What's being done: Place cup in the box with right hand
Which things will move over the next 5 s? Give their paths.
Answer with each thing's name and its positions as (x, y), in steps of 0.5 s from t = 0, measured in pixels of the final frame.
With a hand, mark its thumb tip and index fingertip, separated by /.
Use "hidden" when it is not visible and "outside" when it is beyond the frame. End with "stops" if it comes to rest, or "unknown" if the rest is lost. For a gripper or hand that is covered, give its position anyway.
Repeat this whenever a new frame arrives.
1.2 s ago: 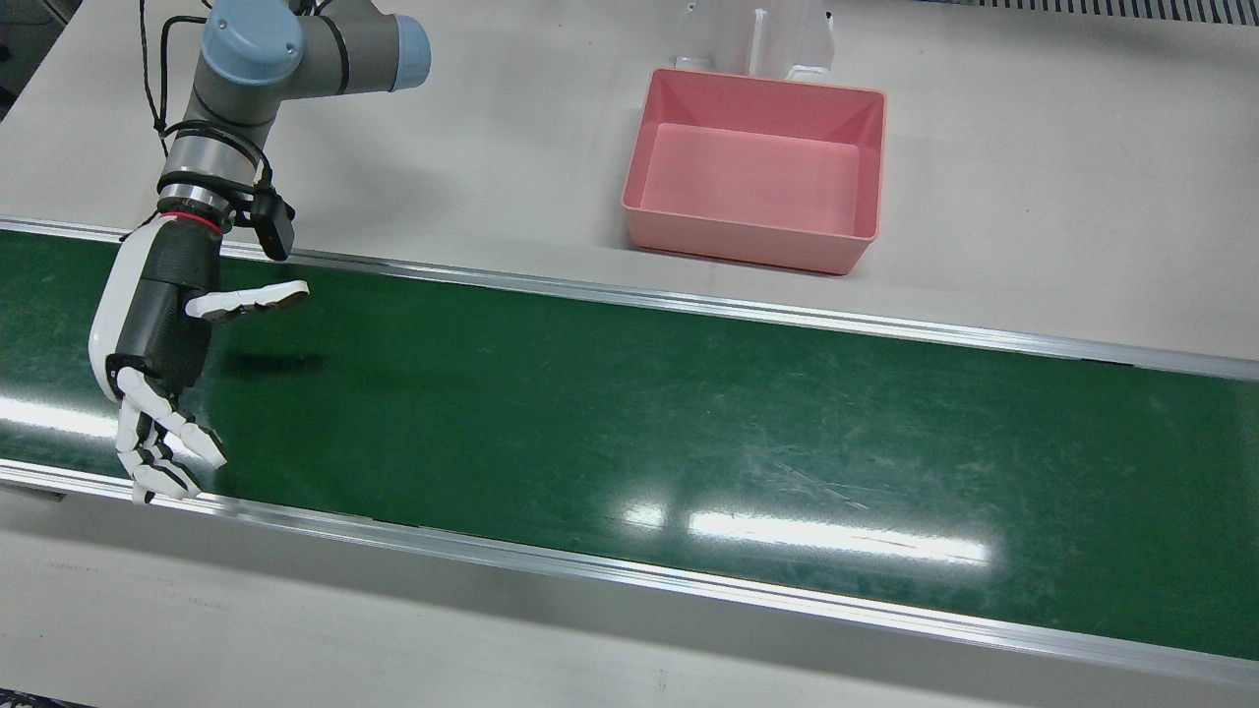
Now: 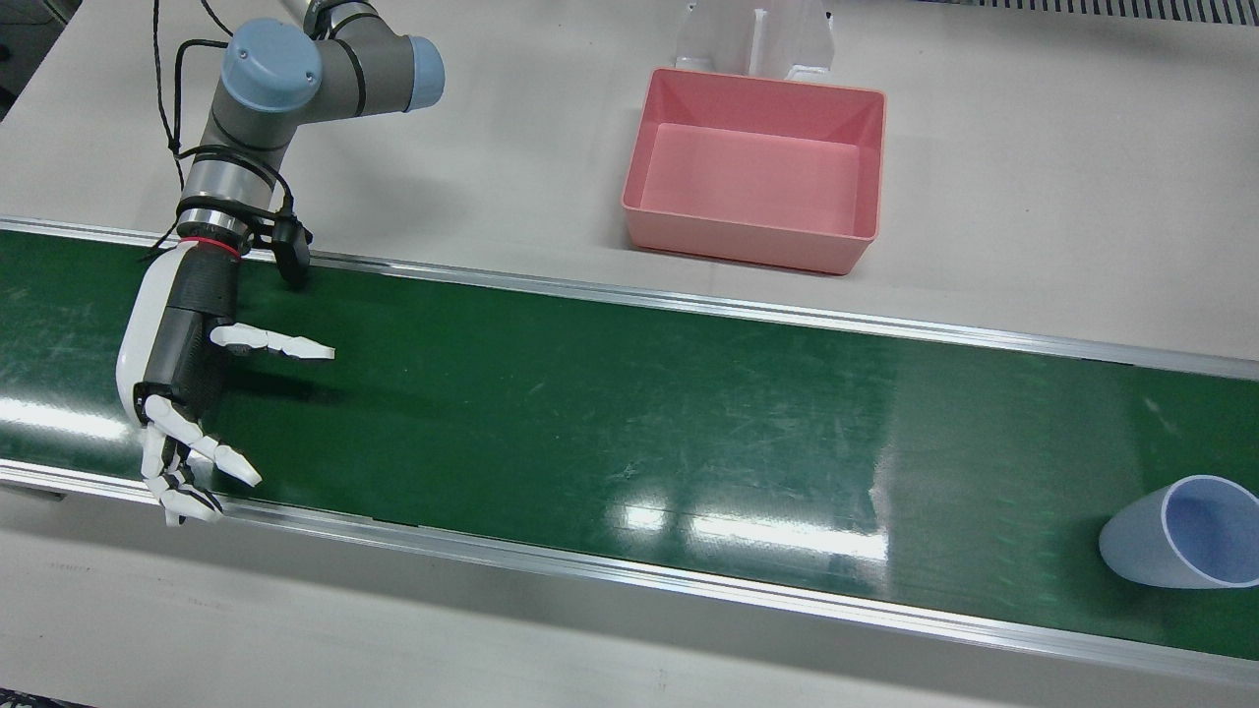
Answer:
blue plastic cup: (1184, 533) (1027, 509) (863, 484) (699, 460) (548, 440) (410, 424) (310, 398) (366, 335) (423, 272) (490, 207) (604, 138)
robot hand: (333, 354)/(260, 482) (333, 365)/(261, 483) (335, 360)/(263, 483) (340, 354)/(267, 482) (349, 357)/(277, 482) (357, 362)/(288, 482) (374, 353)/(309, 467) (425, 287)/(370, 395) (476, 221)/(431, 322) (535, 154)/(503, 249) (631, 84)/(627, 173)

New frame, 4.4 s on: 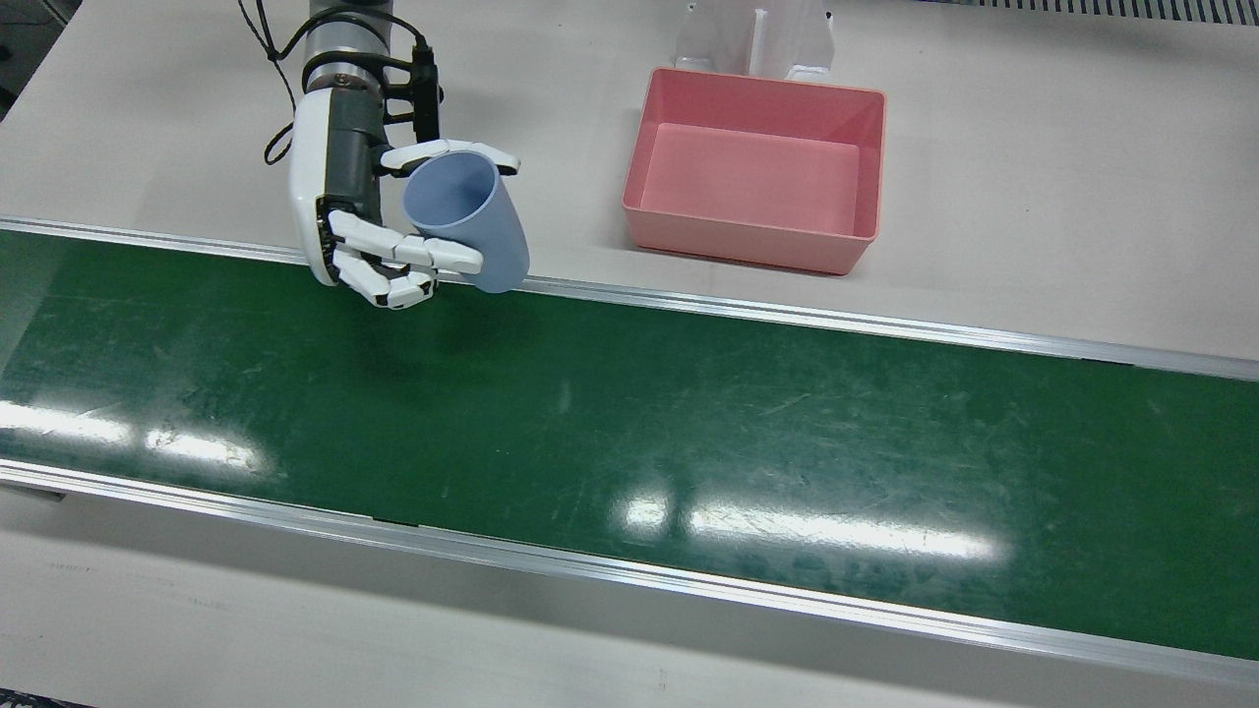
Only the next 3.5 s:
blue plastic cup: (468, 220) (583, 151) (697, 81) (724, 100) (710, 157) (711, 147) (712, 137) (712, 130)
robot hand: (517, 167)/(480, 264) (613, 97)/(604, 187) (709, 26)/(728, 111) (745, 3)/(773, 93) (741, 4)/(769, 105) (567, 48)/(567, 155) (392, 91)/(365, 204) (266, 122)/(218, 240)

